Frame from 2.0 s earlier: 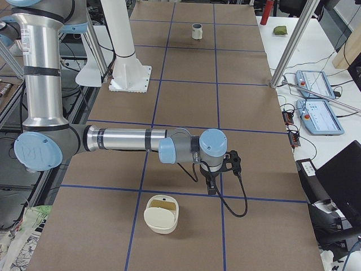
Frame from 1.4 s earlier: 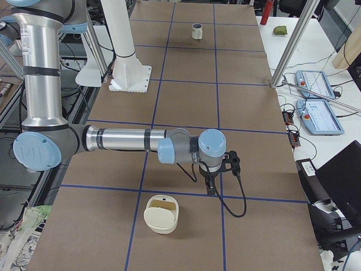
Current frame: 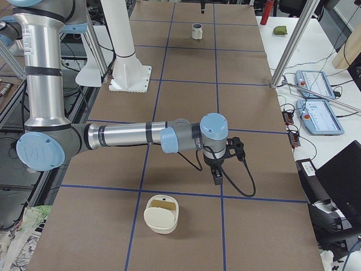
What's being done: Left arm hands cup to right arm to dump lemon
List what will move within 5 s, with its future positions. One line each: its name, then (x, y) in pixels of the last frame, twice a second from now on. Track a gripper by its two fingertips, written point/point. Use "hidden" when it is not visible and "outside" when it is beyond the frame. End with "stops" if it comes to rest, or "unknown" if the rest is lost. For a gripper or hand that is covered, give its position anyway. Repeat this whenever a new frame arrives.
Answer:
white mug: (197, 32) (197, 32) (197, 32) (201, 30) (206, 29) (211, 27) (220, 26) (226, 28) (226, 36) (226, 44) (225, 49)
robot's left gripper: (202, 11)/(202, 15) (199, 19)/(200, 24) (197, 23)/(197, 28) (197, 26)/(197, 29) (197, 27)/(197, 27) (209, 23)/(209, 23) (218, 19)/(218, 19) (222, 22)/(222, 22) (223, 33)/(223, 33) (219, 41)/(219, 41) (218, 44)/(219, 45)
robot's right gripper: (212, 162)/(217, 181) (212, 161)/(218, 179) (211, 159)/(216, 178) (211, 154)/(217, 173) (212, 149)/(218, 167) (224, 133)/(232, 150) (232, 109)/(239, 124) (233, 87)/(239, 101) (231, 72)/(237, 86) (222, 64)/(229, 76) (214, 60)/(222, 71)

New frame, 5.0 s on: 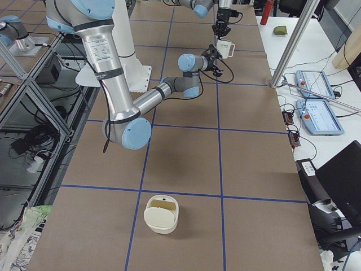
white mug: (225, 49) (224, 53) (224, 57) (221, 60) (218, 63) (215, 65) (215, 65) (216, 65) (217, 64) (218, 65) (223, 71)
robot's left gripper: (218, 44)/(219, 45) (220, 49)/(221, 49) (218, 53)/(219, 53) (215, 56)/(216, 56) (212, 58)/(213, 58) (209, 60)/(209, 60) (208, 60)/(209, 61) (208, 60)/(209, 60) (206, 58)/(212, 60) (208, 52)/(219, 55) (218, 45)/(230, 48)
robot's right gripper: (214, 60)/(222, 71) (211, 60)/(220, 70) (209, 62)/(219, 70) (209, 62)/(218, 70) (210, 63)/(218, 71) (209, 63)/(218, 71) (209, 63)/(217, 71) (209, 63)/(217, 72) (210, 63)/(218, 71) (211, 64)/(218, 72) (217, 67)/(225, 76)

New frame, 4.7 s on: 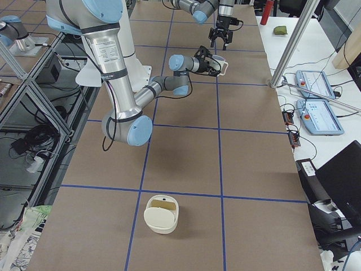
white mug: (218, 65) (227, 76) (225, 90) (216, 107) (207, 125) (190, 144) (176, 155) (168, 161) (160, 166) (160, 167) (161, 169)
lemon slice: hidden hidden hidden hidden hidden (178, 153) (174, 156) (165, 160) (157, 165) stops
robot's left gripper: (213, 49)/(224, 52) (220, 45)/(231, 47) (221, 44)/(232, 46) (222, 42)/(233, 43) (222, 41)/(233, 43) (222, 41)/(233, 42) (223, 41)/(233, 42) (220, 36)/(228, 37) (218, 30)/(222, 32) stops
robot's right gripper: (212, 65)/(220, 73) (221, 71)/(229, 81) (223, 87)/(230, 98) (213, 105)/(220, 119) (200, 122)/(206, 139) (182, 141)/(187, 160) (168, 152)/(172, 171) (160, 155)/(164, 174) (158, 154)/(161, 174) (159, 157)/(160, 175) (161, 157)/(161, 174)

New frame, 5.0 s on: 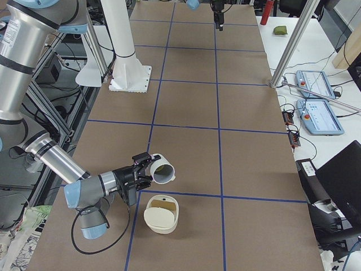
white mug: (161, 169) (159, 172) (157, 176) (156, 180) (154, 184) (155, 184) (155, 184) (156, 184) (159, 180) (162, 177) (162, 175)
lemon slice: (159, 167) hidden hidden hidden (156, 201) hidden hidden hidden hidden hidden hidden
robot's right gripper: (161, 157)/(161, 174) (159, 162)/(158, 175) (160, 167)/(158, 177) (159, 175)/(156, 182) (158, 180)/(154, 182) (155, 183)/(151, 181) (158, 184)/(154, 178) (162, 184)/(156, 175) (163, 182)/(156, 173) (166, 174)/(161, 172) (165, 169)/(162, 173)

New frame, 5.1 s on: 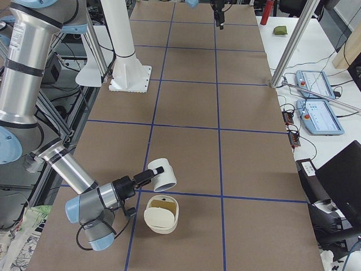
white mug: (162, 174) (167, 169) (173, 163) (181, 156) (208, 143) (232, 130) (243, 115) (244, 98) (231, 79) (222, 71) (218, 70)
robot's left gripper: (218, 28)/(221, 31) (218, 29)/(221, 31) (218, 29)/(221, 32) (217, 29)/(220, 32) (217, 29)/(220, 32) (217, 29)/(220, 32) (216, 30)/(220, 33) (217, 31)/(220, 34) (213, 36)/(218, 38) (213, 40)/(218, 41) (216, 44)/(222, 46)
robot's right gripper: (164, 167)/(162, 173) (158, 163)/(159, 176) (157, 159)/(160, 175) (178, 143)/(181, 163) (204, 129)/(208, 151) (230, 125)/(236, 143) (244, 113)/(251, 125) (237, 91)/(244, 98) (226, 76)/(232, 82) (217, 71)/(221, 76) (214, 70)/(218, 75)

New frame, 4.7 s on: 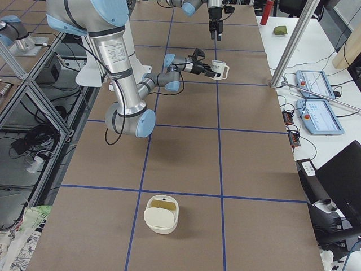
robot's left gripper: (214, 42)/(220, 43) (219, 47)/(225, 49) (218, 53)/(223, 55) (215, 57)/(220, 59) (213, 61)/(217, 63) (212, 63)/(215, 65) stops

